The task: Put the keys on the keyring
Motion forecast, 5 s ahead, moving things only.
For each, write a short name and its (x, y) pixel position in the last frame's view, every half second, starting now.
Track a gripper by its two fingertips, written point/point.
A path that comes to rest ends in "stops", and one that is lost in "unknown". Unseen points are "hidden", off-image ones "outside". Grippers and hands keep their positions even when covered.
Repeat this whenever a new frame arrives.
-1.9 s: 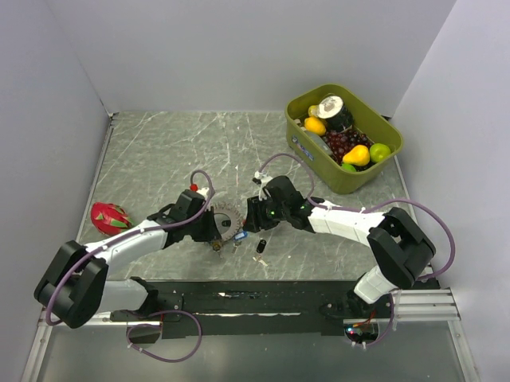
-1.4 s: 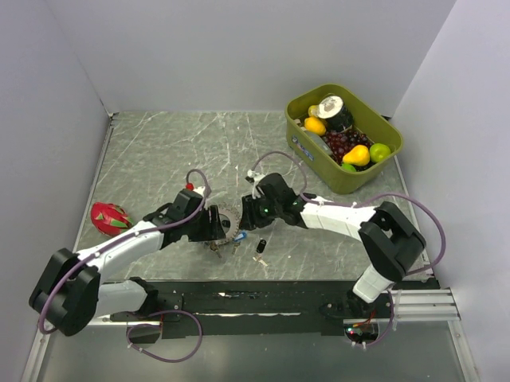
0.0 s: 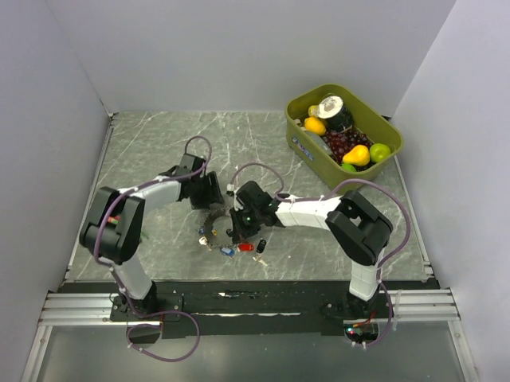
large metal keyring with tagged keys: (223, 228) (224, 228) (225, 227) (232, 221) (238, 222) (239, 225) (239, 226) (235, 219) (228, 210) (223, 212) (221, 221)
robot's left gripper: (210, 207)/(224, 203) (210, 196)/(225, 192) (196, 239)/(207, 234) (216, 220)/(225, 215) (219, 194)/(232, 192) (202, 210)/(217, 209) (207, 225)/(215, 223) (213, 223)/(214, 223) (213, 212)/(213, 212) (210, 203)/(210, 203) (218, 203)/(218, 203)
robot's right gripper: (234, 241)/(234, 241) (230, 226)/(230, 226) (246, 217)/(246, 217) (247, 224)/(247, 224) (234, 243)/(234, 243) (231, 226)/(231, 226) (222, 222)/(226, 220) (223, 220)/(228, 218) (229, 218)/(233, 216) (231, 207)/(241, 198) (231, 202)/(236, 191)

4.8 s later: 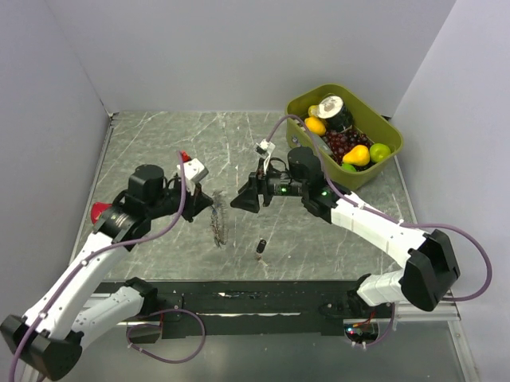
large metal keyring with tagged keys: (218, 219) (225, 226) (228, 224) (225, 224) (231, 228) (230, 230) (227, 230) (229, 229) (234, 226) (237, 226) (238, 227)
robot's left gripper: (212, 201)/(212, 201) (223, 204)/(223, 204) (226, 203)/(226, 203) (226, 203)/(226, 203) (228, 208)/(228, 208) (229, 210)/(229, 210) (228, 203)/(230, 212) (222, 181)/(228, 201) (227, 199)/(226, 213) (230, 197)/(229, 207) (238, 204)/(237, 210)
robot's right gripper: (231, 203)/(238, 192) (229, 205)/(231, 196) (227, 205)/(228, 203) (227, 206)/(227, 206) (232, 210)/(235, 194) (230, 211)/(231, 204) (229, 210)/(229, 210) (233, 207)/(233, 207) (241, 202)/(241, 202) stops

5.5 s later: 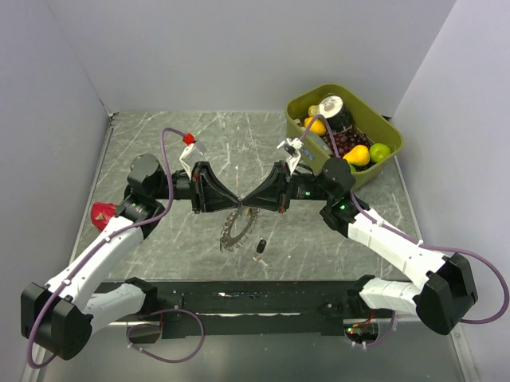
large metal keyring with tagged keys: (239, 227) (235, 222) (228, 224) (220, 233) (235, 222) (232, 233) (227, 235) (244, 236) (243, 251) (246, 234) (249, 218)
robot's left gripper: (240, 202)/(240, 204) (236, 199)/(236, 199) (224, 209)/(224, 209) (216, 216)/(216, 216) (228, 211)/(228, 211) (228, 214)/(228, 214) (226, 207)/(227, 216) (219, 197)/(223, 220) (223, 208)/(223, 230) (227, 209)/(227, 223) (242, 202)/(242, 214)
robot's right gripper: (242, 200)/(242, 200) (248, 206)/(248, 190) (256, 206)/(257, 186) (254, 210)/(254, 191) (236, 214)/(238, 199) (230, 215)/(232, 203) (228, 212)/(228, 212) (246, 208)/(246, 208) (253, 241)/(253, 241) (253, 221)/(253, 221) (257, 190)/(257, 190)

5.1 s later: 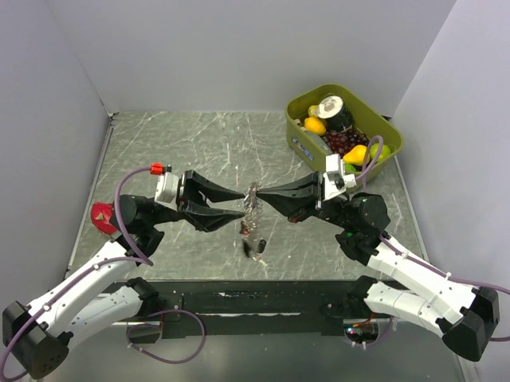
large metal keyring with tagged keys: (250, 213) (257, 216) (257, 218) (253, 224) (257, 222) (261, 220) (261, 219) (260, 220) (259, 217) (252, 220) (249, 232)
robot's left gripper: (244, 195)/(244, 212) (250, 190)/(250, 199) (252, 195)/(252, 199) (254, 191)/(254, 203) (254, 192)/(254, 202) (254, 193)/(254, 199) (257, 199)/(257, 199) (258, 198)/(258, 198) (258, 198)/(258, 198) (249, 203)/(249, 203) (245, 216)/(245, 216)
robot's right gripper: (257, 190)/(257, 190) (255, 197)/(255, 197) (256, 197)/(256, 197) (256, 200)/(256, 200) (258, 199)/(258, 199) (260, 197)/(260, 197) (260, 199)/(260, 199) (261, 198)/(261, 198) (263, 202)/(264, 193) (267, 208)/(277, 182) (248, 219)/(250, 203)

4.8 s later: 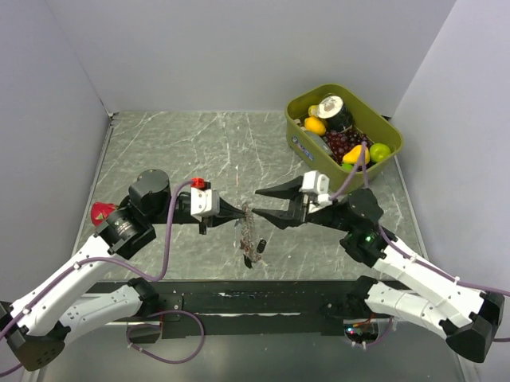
large metal keyring with tagged keys: (249, 232) (249, 233) (248, 231) (247, 230) (250, 228) (251, 229) (250, 226) (244, 228) (233, 231) (225, 227) (222, 222)
key with black tag: (261, 251) (261, 251) (261, 251) (261, 251) (261, 251) (261, 251) (261, 251) (261, 251) (261, 251) (260, 253) (257, 263)
robot's left gripper: (245, 214)/(245, 214) (245, 216)/(245, 216) (245, 217)/(245, 217) (237, 201)/(239, 220) (241, 201)/(242, 215) (247, 206)/(247, 214) (248, 209)/(248, 211) (246, 207)/(246, 207) (231, 214)/(231, 214) (216, 207)/(216, 207) (214, 206)/(214, 206)
robot's right gripper: (251, 208)/(255, 191) (248, 223)/(248, 213) (245, 217)/(245, 217) (247, 217)/(247, 217) (251, 213)/(251, 213) (251, 211)/(251, 211) (249, 211)/(249, 211) (256, 223)/(263, 191) (257, 225)/(274, 208) (254, 246)/(270, 237) (256, 252)/(263, 250)

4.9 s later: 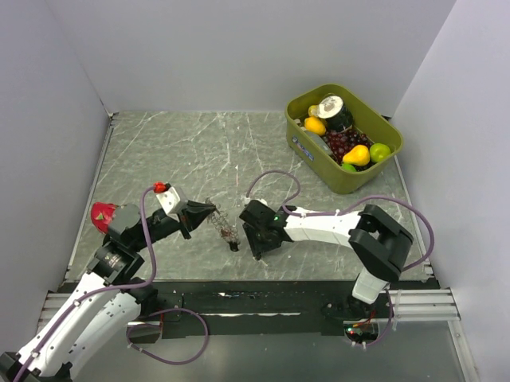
large metal keyring with tagged keys: (222, 223) (222, 222) (221, 221) (218, 222) (217, 224) (218, 225) (220, 227) (222, 231) (225, 236) stops
key with black tag: (259, 256) (254, 272) (253, 274) (252, 274) (251, 271) (250, 268) (255, 257) (259, 248) (249, 240) (237, 227) (233, 230)
robot's left gripper: (215, 206)/(215, 206) (214, 207)/(214, 207) (214, 207)/(214, 207) (213, 207)/(213, 207) (213, 207)/(213, 207) (212, 207)/(212, 207) (212, 210)/(212, 210) (218, 218)/(218, 218) (222, 225)/(222, 225) stops
robot's right gripper: (255, 253)/(266, 249) (258, 251)/(258, 251) (252, 261)/(260, 257) (255, 276)/(262, 272) (257, 274)/(261, 271) (259, 267)/(259, 267) (256, 254)/(256, 254) (259, 249)/(259, 249) (253, 240)/(253, 240) (234, 227)/(234, 227) (231, 231)/(231, 231)

